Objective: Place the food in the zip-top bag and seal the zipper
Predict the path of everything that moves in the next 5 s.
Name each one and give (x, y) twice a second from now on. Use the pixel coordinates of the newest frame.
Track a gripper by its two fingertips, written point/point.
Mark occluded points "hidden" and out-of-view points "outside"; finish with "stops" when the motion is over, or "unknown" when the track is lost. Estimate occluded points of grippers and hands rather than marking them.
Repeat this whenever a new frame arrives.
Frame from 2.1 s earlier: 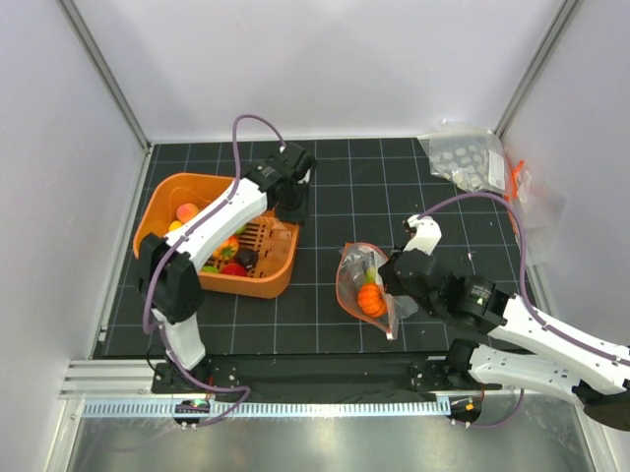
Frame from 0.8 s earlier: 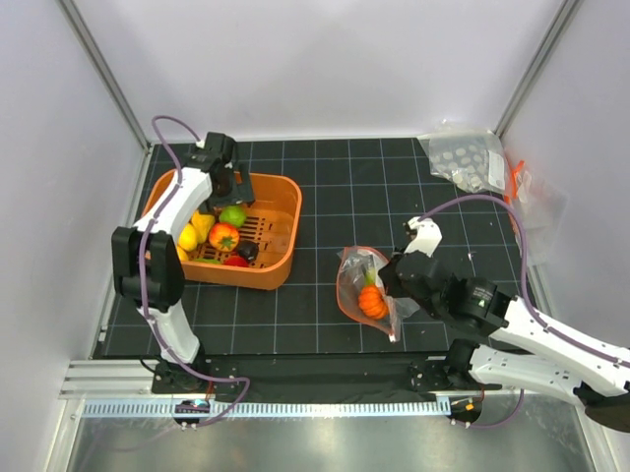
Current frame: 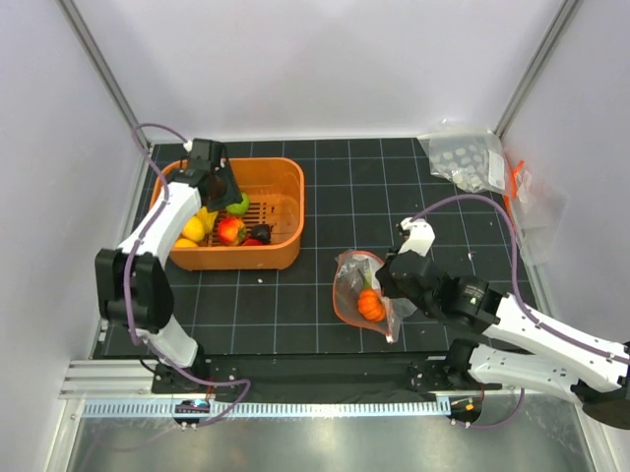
clear zip-top bag with orange zipper: (370, 294) (361, 294) (362, 291) (363, 287) (364, 289) (359, 291) (354, 285) (356, 283) (361, 283) (362, 282) (357, 274)
round green fruit: (237, 204) (237, 204) (237, 204) (237, 203) (236, 202) (256, 204) (305, 244) (333, 276) (345, 292) (348, 287) (346, 277)
orange-red tomato: (231, 231) (234, 231) (234, 231) (232, 231) (233, 227) hidden (234, 218) stops
small orange pumpkin: (370, 304) (366, 305) (367, 301) (368, 297) (370, 299) (369, 301) (356, 296) (360, 297) (373, 300) (374, 300) (361, 293)
robot's left gripper: (226, 206)/(239, 201) (220, 204)/(252, 193) (221, 214)/(252, 204) (218, 205)/(247, 195) (225, 208)/(245, 200) (255, 202)/(279, 197) (301, 258)/(322, 260) (324, 271)/(345, 275) (328, 274)/(360, 281) (305, 273)/(336, 276) (323, 276)/(323, 276)
robot's right gripper: (378, 273)/(379, 273) (368, 273)/(369, 273) (366, 267)/(367, 267) (367, 268)/(368, 268) (370, 269)/(371, 269) (365, 272)/(366, 272) (351, 265)/(352, 265) (348, 256)/(349, 256) (362, 260)/(363, 260) (365, 258)/(366, 258) (369, 260)/(370, 260)

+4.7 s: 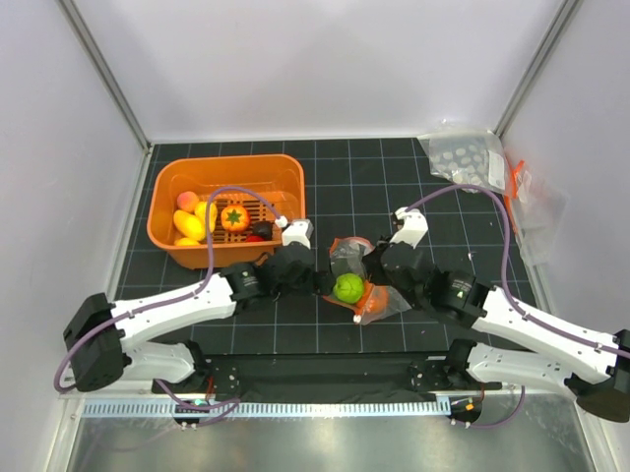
clear zip-top bag with orange zipper: (362, 282) (354, 269) (351, 267) (362, 272) (350, 262) (355, 262) (358, 248) (357, 253) (334, 245) (348, 256) (339, 262)
round green fruit: (348, 287) (345, 271) (341, 269) (352, 275) (341, 267) (342, 267) (352, 251) (332, 264) (320, 227) (340, 243) (316, 260)
small orange pumpkin: (374, 300) (354, 289) (345, 288) (368, 294) (345, 287) (357, 292) (368, 276) (353, 288) (314, 277) (337, 293) (339, 303)
green pear: hidden (357, 255) (354, 259) (372, 263) (342, 256) (355, 265) (370, 247) (346, 259) (314, 251) (343, 270) (328, 283)
robot's left gripper: (306, 278)/(334, 279) (331, 259)/(331, 259) (326, 258)/(327, 258) (327, 262)/(327, 262) (330, 247)/(330, 247) (326, 252)/(326, 252) (329, 231)/(329, 231) (333, 235)/(333, 235) (316, 223)/(316, 223) (327, 236)/(327, 236) (328, 244)/(328, 244)
robot's right gripper: (365, 258)/(366, 258) (371, 263)/(381, 262) (378, 271)/(387, 269) (378, 261)/(379, 261) (396, 255)/(397, 255) (392, 250)/(393, 250) (402, 227)/(402, 227) (394, 245)/(395, 245) (383, 243)/(384, 243) (383, 253)/(392, 251) (369, 252)/(391, 248)

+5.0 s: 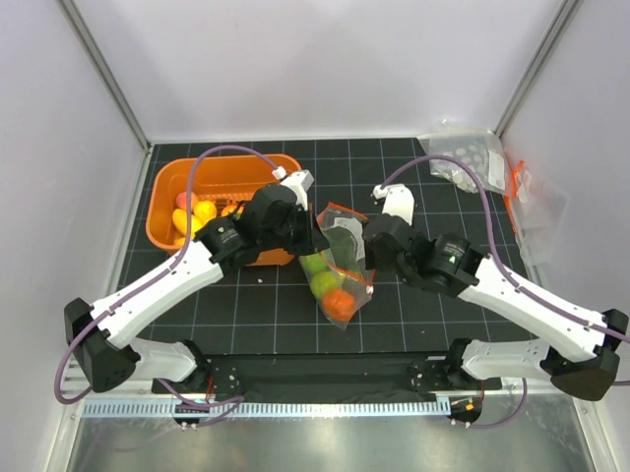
clear zip-top bag with orange zipper: (338, 263) (354, 258) (373, 261) (382, 267) (376, 268) (373, 269) (372, 270) (371, 271) (370, 272) (373, 273) (368, 266)
round green fruit: (314, 262) (339, 255) (372, 254) (389, 258) (384, 258) (381, 259) (380, 259) (379, 259) (379, 259) (380, 260) (376, 255)
orange-red tomato: (234, 218) (234, 218) (234, 218) (234, 218) (235, 216) (243, 211) (255, 211) (256, 211) (259, 209) (264, 208) (265, 208)
small orange pumpkin: (339, 304) (363, 299) (392, 301) (405, 306) (400, 307) (396, 308) (396, 308) (395, 308) (395, 308) (397, 309) (391, 304)
green pear: (327, 284) (354, 275) (386, 275) (402, 280) (396, 280) (393, 281) (393, 280) (392, 280) (392, 280) (395, 282) (388, 277)
yellow pear: (206, 214) (206, 214) (206, 214) (206, 214) (207, 214) (217, 215) (232, 220) (232, 221) (235, 224) (239, 221) (239, 220)
dark purple fruit: hidden hidden hidden (260, 229) (262, 226) (271, 218) (280, 216) (280, 216) (283, 215) (288, 214) (288, 214)
red apple: hidden hidden hidden (254, 243) (256, 239) (266, 231) (275, 230) stops
yellow lemon: (186, 245) (186, 245) (186, 245) (186, 245) (189, 244) (197, 245) (202, 249) stops
robot's left gripper: (328, 244)/(328, 244) (327, 246)/(327, 246) (282, 231)/(317, 233) (207, 176)/(242, 167) (201, 193)/(233, 185) (214, 206)/(226, 202) (215, 198)/(216, 198) (209, 210)/(240, 198) (215, 236)/(245, 226) (227, 224)/(233, 221) (205, 216)/(236, 202)
robot's right gripper: (370, 250)/(391, 246) (374, 238)/(375, 238) (390, 230)/(390, 230) (387, 243)/(387, 243) (381, 245)/(381, 245) (375, 247)/(375, 246) (372, 247)/(372, 247) (371, 248)/(372, 247) (372, 252)/(372, 252) (374, 253)/(375, 253) (371, 244)/(372, 244)

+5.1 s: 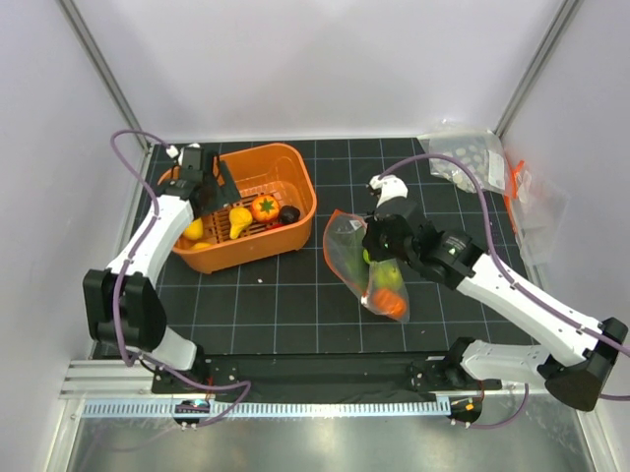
round green fruit: (375, 254) (366, 255) (359, 260) (359, 261) (362, 259) stops
pink-orange peach: hidden (204, 202) hidden (238, 162) (312, 200) hidden (365, 286) stops
orange-red tomato: (265, 208) (264, 208) (262, 204) (262, 204) hidden (262, 204) (262, 204) (262, 204) (262, 205) (266, 202) (287, 197)
green pear: (387, 276) (380, 276) (376, 281) (374, 283) (373, 281) (373, 282) (377, 281) stops
robot's left gripper: (202, 213)/(233, 199) (192, 195)/(222, 181) (210, 208)/(223, 202) (233, 178)/(248, 168) (313, 219)/(329, 213) (347, 271)/(373, 270) (306, 234)/(342, 230) (243, 211)/(278, 203) (245, 198)/(277, 194) (253, 209)/(277, 206) (273, 187)/(300, 182)
robot's right gripper: (366, 241)/(366, 241) (368, 242)/(368, 242) (378, 244)/(378, 244) (373, 246)/(373, 246) (366, 242)/(366, 242) (375, 242)/(376, 242) (384, 248)/(384, 248) (387, 250)/(388, 250) (391, 253)/(391, 254) (392, 254)/(392, 254) (386, 252)/(386, 252)

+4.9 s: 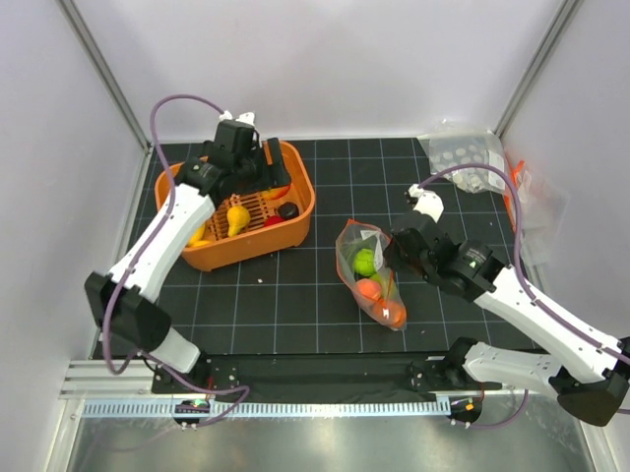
orange-red tomato: (276, 188) (323, 224) (363, 257) (369, 279) (374, 294) (377, 293) (378, 293) (381, 295) stops
robot's left gripper: (262, 185)/(289, 180) (328, 228)/(354, 226) (352, 250)/(378, 250) (343, 253)/(378, 255) (334, 249)/(370, 251) (281, 210)/(316, 204) (211, 204)/(244, 191) (226, 222)/(250, 215) (228, 201)/(238, 197) (258, 211)/(286, 204) (329, 236)/(361, 231)
robot's right gripper: (387, 252)/(387, 253) (384, 251)/(384, 251) (388, 248)/(388, 248) (390, 248)/(391, 248) (393, 249)/(394, 250) (395, 249)/(396, 250) (397, 251)/(397, 251) stops

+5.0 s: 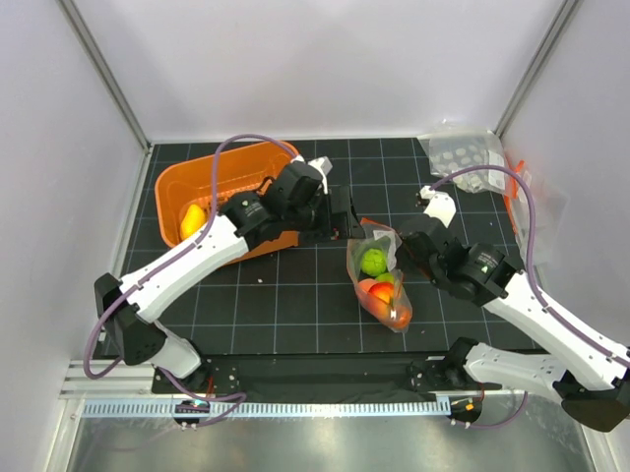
clear zip-top bag with orange zipper: (379, 273) (380, 273) (382, 273) (368, 259) (367, 259) (368, 258) (368, 258) (366, 258) (365, 246) (360, 244) (360, 250)
round green fruit: (374, 262) (375, 262) (377, 263) (353, 248) (356, 246) (357, 245) (360, 246) (369, 248) (378, 241) stops
pink-orange peach: (369, 290) (370, 290) (372, 289) (353, 275) (354, 273) (354, 272) (355, 269) (354, 263) (350, 244) (342, 240) (342, 244)
orange-red tomato: (383, 296) (383, 296) (385, 296) (371, 284) (370, 284) (369, 284) (366, 282) (360, 274) (358, 253) (352, 246) (353, 249)
small orange pumpkin: (396, 316) (395, 316) (395, 317) (370, 301) (370, 302) (370, 301) (369, 301) (360, 298) (349, 276) (338, 268) (338, 272)
green pear: (387, 284) (387, 284) (389, 284) (372, 264) (372, 265) (372, 265) hidden hidden (371, 256) (365, 258) (366, 264)
robot's left gripper: (331, 238)/(363, 233) (351, 247)/(364, 246) (361, 241)/(361, 241) (362, 220)/(362, 220) (363, 222)/(363, 222) (366, 221)/(366, 221) (366, 218)/(371, 217) (328, 206)/(361, 202) (307, 229)/(333, 242) (322, 231)/(337, 262) (334, 235)/(343, 256)
robot's right gripper: (399, 253)/(400, 253) (399, 252)/(399, 252) (394, 252)/(394, 252) (367, 245)/(395, 246) (357, 257)/(387, 255) (352, 257)/(381, 254) (372, 254)/(373, 254) (370, 242)/(370, 242) (371, 220)/(372, 220) stops

